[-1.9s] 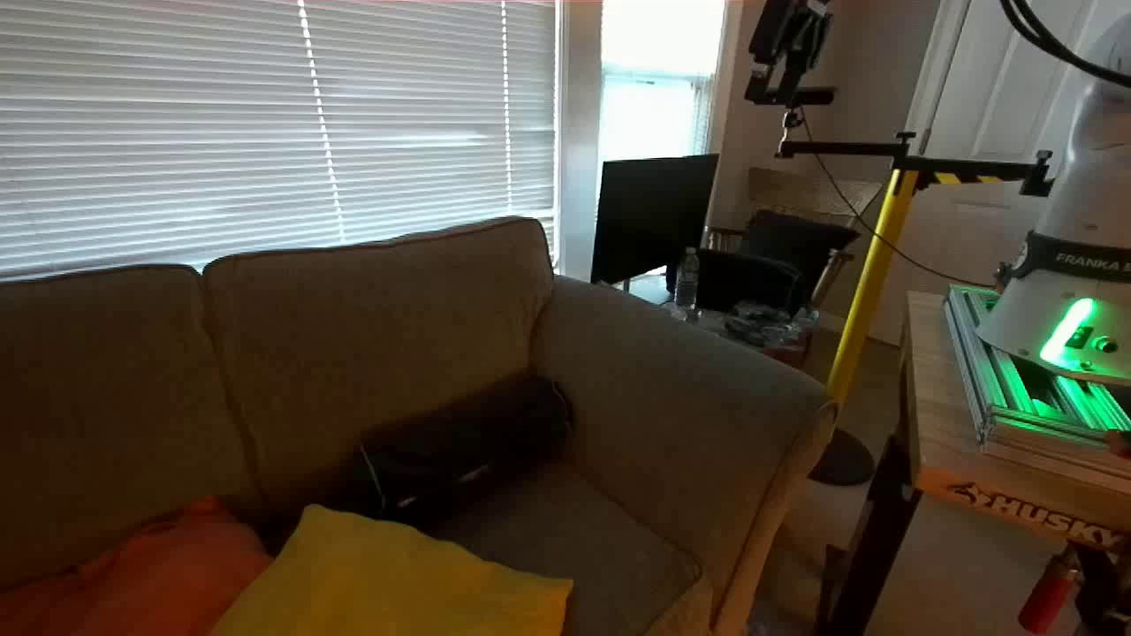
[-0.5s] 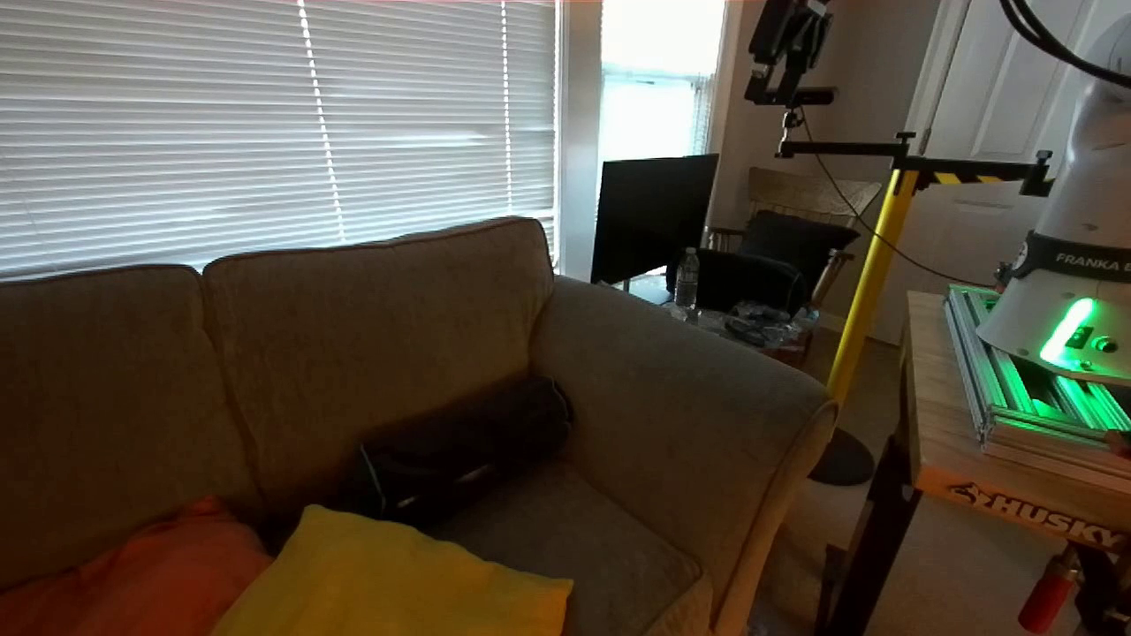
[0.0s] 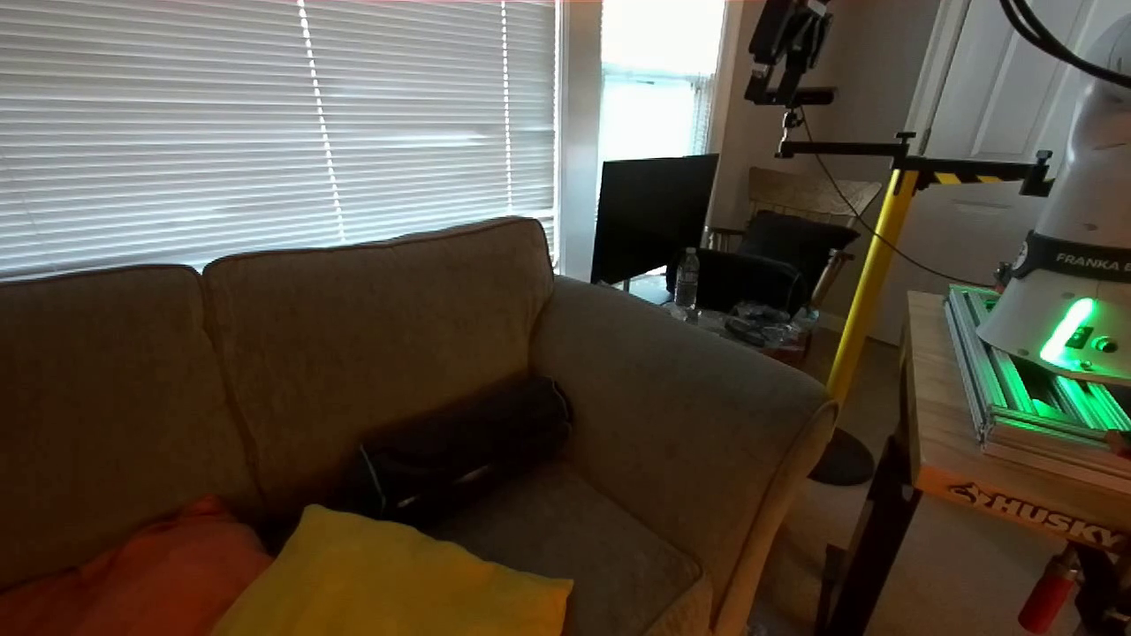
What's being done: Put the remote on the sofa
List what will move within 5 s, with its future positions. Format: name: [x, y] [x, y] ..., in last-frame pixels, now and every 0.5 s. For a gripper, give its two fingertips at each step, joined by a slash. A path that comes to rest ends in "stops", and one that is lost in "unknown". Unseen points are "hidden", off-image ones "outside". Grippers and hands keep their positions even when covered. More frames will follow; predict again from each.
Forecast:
gripper: [780, 102]/[753, 99] [780, 102]/[753, 99] [788, 112]/[749, 109] [807, 143]/[755, 145] [817, 159]/[766, 164] [810, 162]/[759, 167] [807, 163]/[757, 167] [764, 185]/[726, 189] [715, 202]/[690, 212] [688, 229]/[668, 242] [685, 231]/[665, 244]

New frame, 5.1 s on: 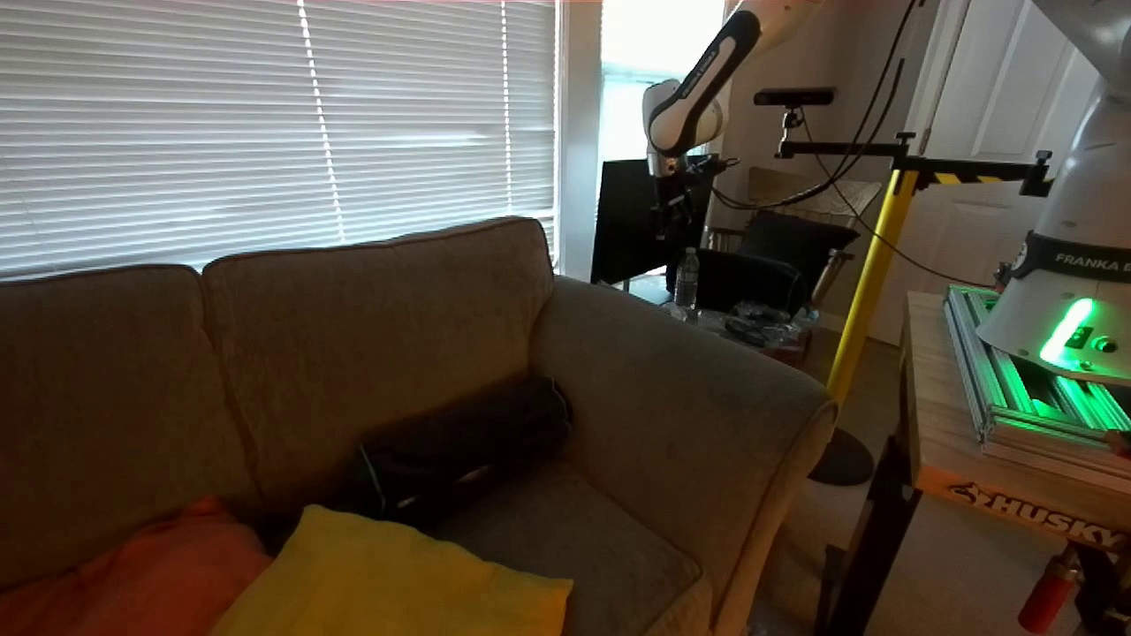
gripper: [685, 234]/[665, 247] [695, 281]/[680, 297] [718, 296]/[704, 313] [723, 287]/[710, 302] [720, 290]/[706, 305] [701, 307]/[691, 322] [701, 320]/[692, 334] [706, 323]/[699, 336] [707, 329]/[703, 337] [712, 323]/[707, 332] [715, 313]/[708, 323]

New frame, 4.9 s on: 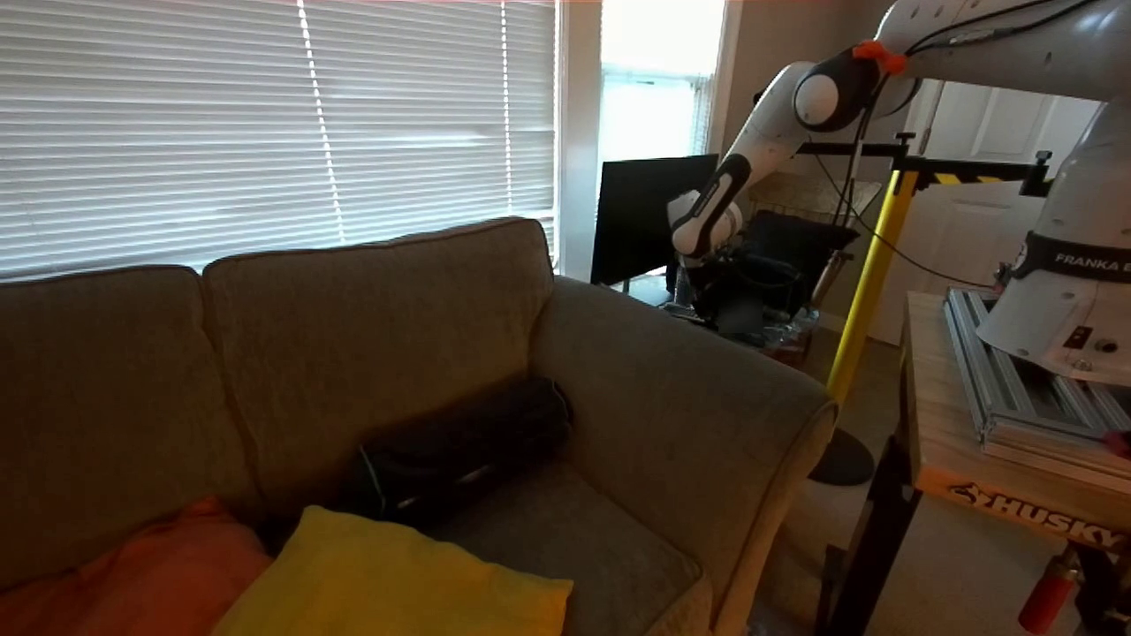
silver remote control: [689, 316] [690, 286] [691, 257] [695, 227] [703, 214] [694, 230] [619, 224] [577, 213] [566, 255] [560, 278] [545, 295]
gripper: [718, 316]/[711, 325] [704, 300]/[696, 311] [704, 269]/[696, 280] [721, 225]/[719, 237] [724, 214]/[723, 227] [717, 230]/[715, 242] [647, 228]/[641, 237] [608, 213]/[597, 219] [590, 264]/[579, 271] [588, 276]/[580, 282] [581, 285]/[574, 292]

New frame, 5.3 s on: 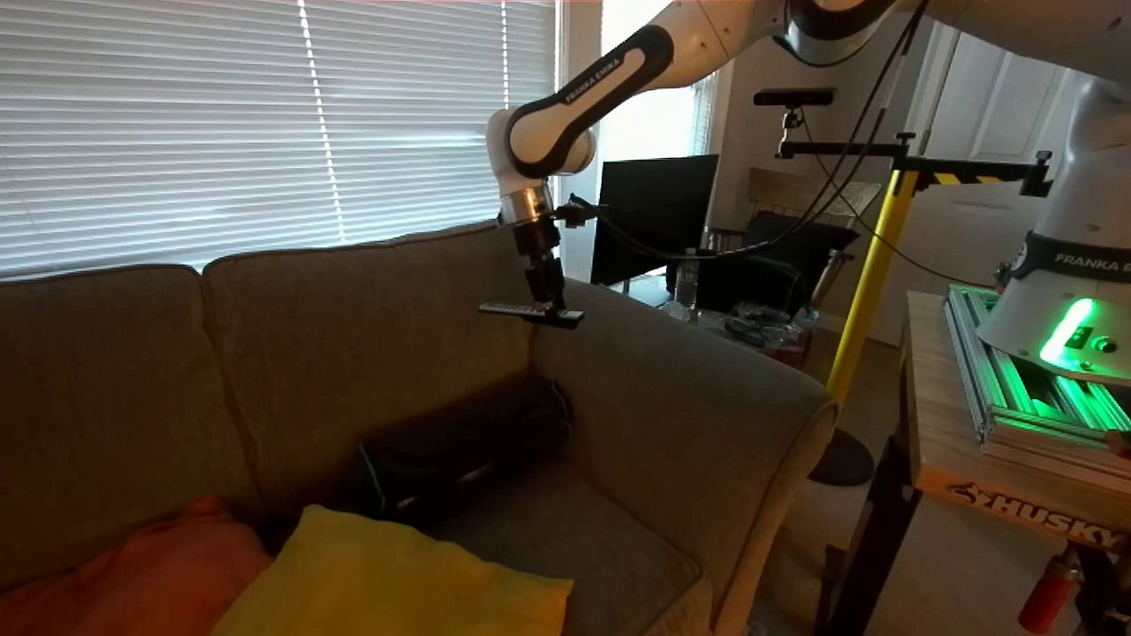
silver remote control: [532, 313] [532, 382] [557, 416] [548, 426] [551, 435] [544, 434] [518, 422] [497, 417] [500, 470] [490, 496] [488, 502]
gripper: [562, 312]/[555, 319] [565, 373]/[562, 382] [593, 402]/[591, 414] [578, 416]/[576, 430] [581, 423]/[582, 440] [580, 422]/[583, 439] [544, 414]/[544, 432] [525, 405]/[525, 425] [523, 397]/[524, 423] [526, 378]/[527, 409] [550, 327]/[545, 352]

